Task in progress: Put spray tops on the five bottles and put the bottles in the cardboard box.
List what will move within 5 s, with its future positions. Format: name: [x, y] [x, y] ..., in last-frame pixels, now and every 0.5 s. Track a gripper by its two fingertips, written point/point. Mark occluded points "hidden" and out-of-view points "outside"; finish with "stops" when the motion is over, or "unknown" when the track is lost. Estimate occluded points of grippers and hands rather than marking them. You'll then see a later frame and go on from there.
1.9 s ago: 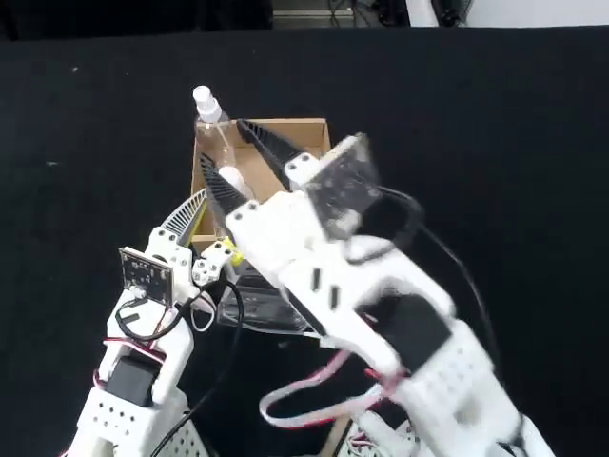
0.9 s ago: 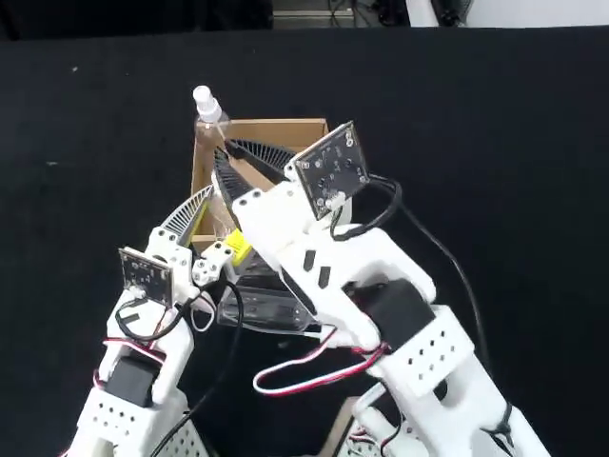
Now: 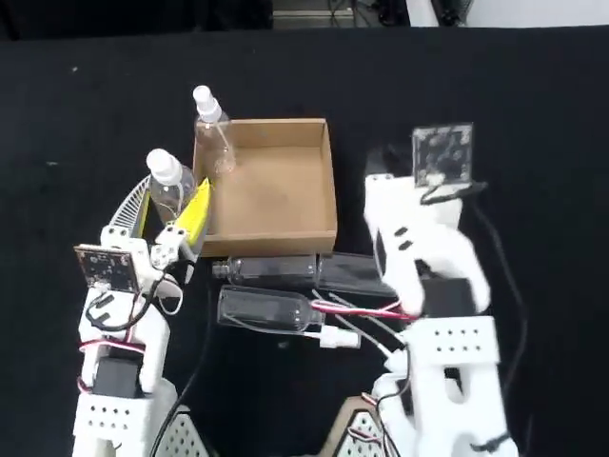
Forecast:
clear bottle with white spray top: [173, 190] [166, 176] [167, 169] [181, 164] [192, 151] [207, 155] [211, 158] [215, 161] [218, 163] stops
left gripper: [152, 174]/[208, 178] [136, 164]/[202, 161] [136, 154]/[203, 150] [156, 146]/[213, 147] [172, 133]/[223, 136] [188, 133]/[236, 139] [191, 138]/[239, 143] [195, 143]/[241, 147] [196, 145]/[245, 150] [196, 144]/[247, 151] [191, 143]/[243, 149]
right gripper: [374, 150]/[388, 146] [382, 173]/[394, 171] [384, 182]/[395, 181] stops

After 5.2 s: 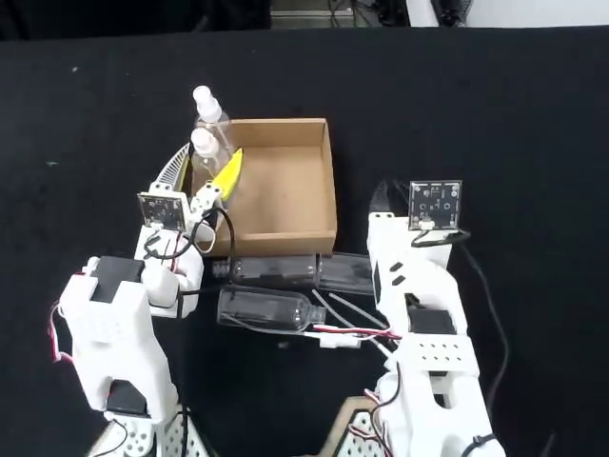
left gripper: [189, 143]/[242, 148] [187, 136]/[244, 144] [188, 141]/[257, 154] [183, 132]/[255, 146] [172, 135]/[247, 147] [160, 146]/[238, 158] [155, 155]/[235, 167] [155, 172]/[235, 187] [158, 197]/[235, 215] [161, 222]/[236, 244] [208, 250]/[257, 292]

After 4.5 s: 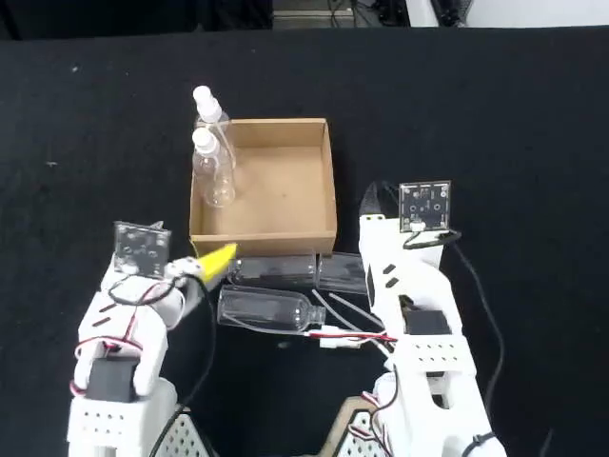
clear plastic bottle: [269, 309] [269, 309] [269, 309] [271, 314] [272, 319] [273, 321] [266, 323] [229, 321] [155, 321] [69, 317] [33, 318]
left gripper: [161, 222]/[236, 244] [208, 250]/[257, 292] [256, 278]/[278, 340] [265, 288]/[278, 357] [264, 294]/[275, 362] [264, 299]/[274, 355] [256, 303]/[266, 350] [220, 303]/[232, 351] [135, 306]/[153, 354] [48, 307]/[77, 343] [11, 314]/[60, 348]
right gripper: [373, 183]/[384, 182] [383, 183]/[395, 182] [394, 183]/[405, 183] [396, 183]/[407, 183] [397, 183]/[408, 183] [400, 182]/[411, 183] stops

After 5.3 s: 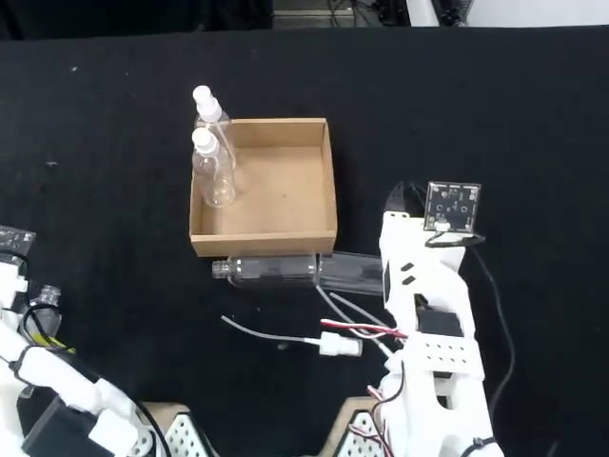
clear plastic bottle: [36, 323] [36, 317] [36, 311] [31, 306] [8, 304] [35, 285] [74, 261] stops
left gripper: [13, 317]/[75, 350] [15, 311]/[69, 342] [16, 304]/[62, 333] [15, 301]/[52, 320] [2, 312]/[26, 292] [20, 286]/[48, 256] [46, 250]/[82, 218] [49, 252]/[87, 220] stops
right gripper: [400, 182]/[411, 183] [400, 182]/[411, 183] [400, 182]/[411, 183] [400, 182]/[411, 183] [400, 182]/[411, 183] [400, 182]/[411, 183] [400, 182]/[411, 183] [390, 193]/[402, 188] [351, 264]/[359, 243] [321, 343]/[324, 310] [327, 355]/[328, 328]

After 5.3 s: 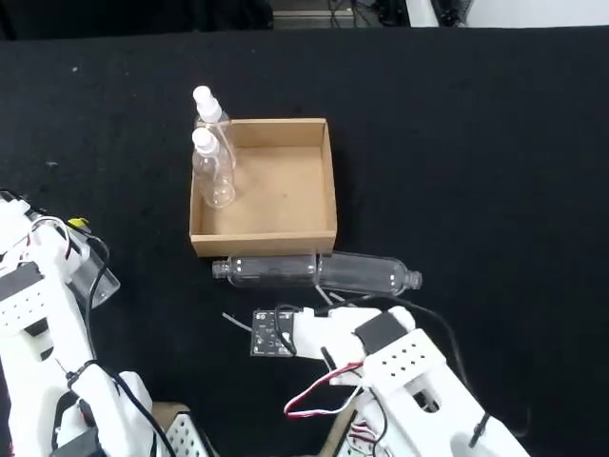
white spray top with tube: [317, 339] [306, 321] [456, 224] hidden hidden hidden hidden [529, 262] [531, 288] [533, 313] [529, 317]
right gripper: [329, 352]/[331, 333] [324, 335]/[325, 314] [451, 254]/[471, 248] [510, 262]/[527, 268] [498, 247]/[516, 256] [498, 252]/[515, 263] [500, 262]/[516, 275] [501, 271]/[516, 284] [498, 280]/[514, 280] [495, 289]/[512, 277] [492, 289]/[508, 274]

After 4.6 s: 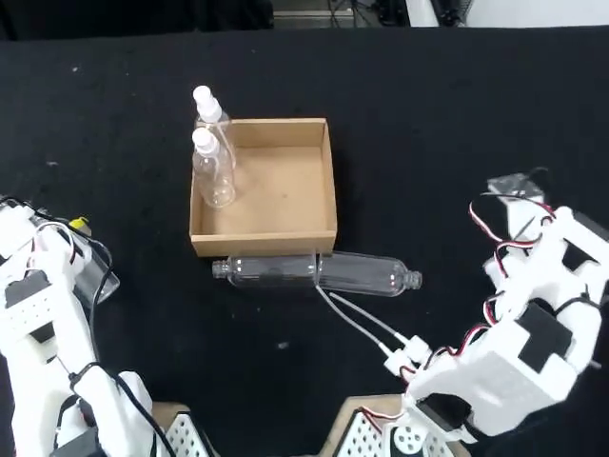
clear plastic bottle: [78, 262] [79, 261] [88, 241] [80, 218] [71, 204] [87, 182] [136, 174] [146, 173] [150, 179] [116, 185] [55, 214]
white spray top with tube: [533, 318] [528, 317] hidden [439, 234] [366, 176] [281, 145] [258, 123] [259, 109] [250, 93] [244, 89] [242, 94]
left gripper: [48, 249]/[86, 218] [49, 248]/[87, 217] [54, 225]/[98, 198] [43, 202]/[86, 180] [29, 192]/[79, 168] [45, 167]/[100, 148] [98, 154]/[152, 145] [110, 152]/[165, 145] [115, 157]/[169, 150] [78, 168]/[131, 155] [21, 204]/[61, 180]
right gripper: [495, 290]/[512, 276] [491, 288]/[507, 273] [491, 238]/[511, 227] [410, 201]/[435, 191] [340, 172]/[375, 159] [252, 147]/[296, 123] [225, 127]/[276, 99] [224, 114]/[280, 85] [215, 96]/[272, 70] [209, 92]/[266, 67] [208, 97]/[263, 72]

